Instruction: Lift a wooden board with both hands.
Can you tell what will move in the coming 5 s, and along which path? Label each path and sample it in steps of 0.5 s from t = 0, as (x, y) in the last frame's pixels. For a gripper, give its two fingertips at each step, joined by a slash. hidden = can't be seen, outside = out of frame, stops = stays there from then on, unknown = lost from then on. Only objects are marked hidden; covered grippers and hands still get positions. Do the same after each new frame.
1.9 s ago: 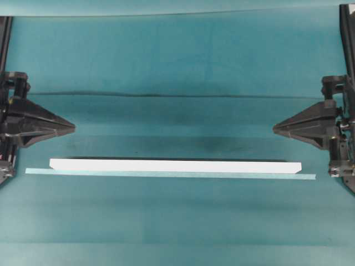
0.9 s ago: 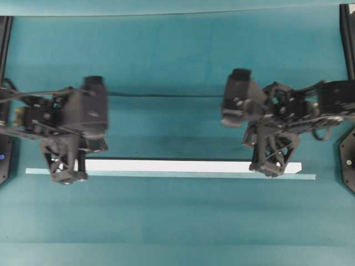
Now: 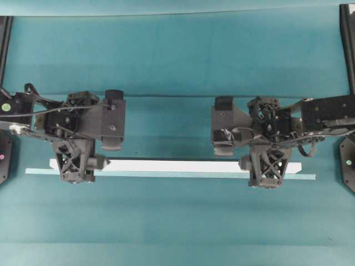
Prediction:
long white wooden board: (175, 166) (175, 166) (175, 166) (175, 166) (175, 166) (175, 164) (175, 155) (175, 145) (175, 132) (176, 117) (177, 102)
robot's left gripper: (114, 134)/(113, 162) (112, 134)/(111, 173) (117, 142)/(117, 178) (121, 144)/(122, 179) (121, 145)/(121, 179) (122, 161)/(122, 167) (121, 158)/(121, 165) (114, 140)/(114, 147) (111, 124)/(112, 132) (109, 110)/(109, 118) (99, 92)/(101, 102)
robot's right gripper: (238, 166)/(238, 141) (238, 176)/(239, 138) (232, 178)/(234, 142) (228, 179)/(230, 145) (232, 182)/(233, 147) (228, 171)/(229, 162) (229, 170)/(229, 161) (234, 152)/(235, 142) (243, 138)/(244, 127) (252, 124)/(254, 112) (254, 107)/(256, 94)

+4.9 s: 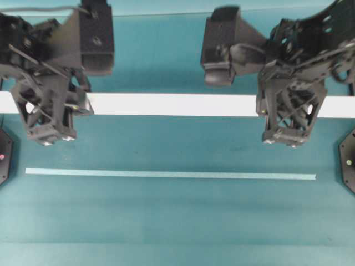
long white wooden board: (177, 105) (178, 93) (177, 102) (176, 119) (176, 134) (176, 146) (175, 155) (175, 160) (176, 163) stops
robot's left gripper: (102, 96)/(103, 106) (94, 87)/(95, 97) (96, 88)/(97, 98) (105, 115)/(106, 123) (105, 131)/(106, 139) (112, 141)/(113, 148) (113, 149)/(113, 155) (116, 154)/(117, 161) (117, 158)/(117, 165) stops
robot's right gripper: (255, 111)/(256, 98) (252, 95)/(253, 81) (253, 100)/(254, 87) (242, 122)/(243, 110) (235, 139)/(236, 129) (233, 149)/(234, 140) (228, 161)/(228, 152) (230, 166)/(230, 157) (228, 171)/(229, 162) stops

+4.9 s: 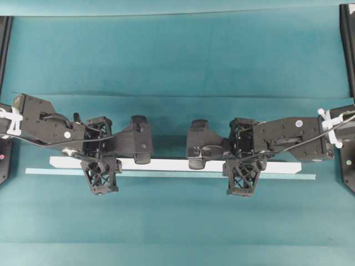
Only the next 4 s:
robot's left gripper: (116, 160)/(117, 167) (121, 161)/(121, 167) (118, 148)/(121, 180) (120, 148)/(123, 182) (122, 140)/(125, 177) (118, 128)/(120, 169) (109, 119)/(109, 162) (100, 103)/(97, 152) (70, 90)/(63, 142)
robot's right gripper: (229, 171)/(229, 162) (225, 171)/(226, 162) (224, 172)/(225, 163) (228, 182)/(231, 147) (223, 175)/(226, 137) (228, 158)/(232, 117) (240, 151)/(243, 107) (257, 147)/(258, 100) (291, 132)/(289, 81)

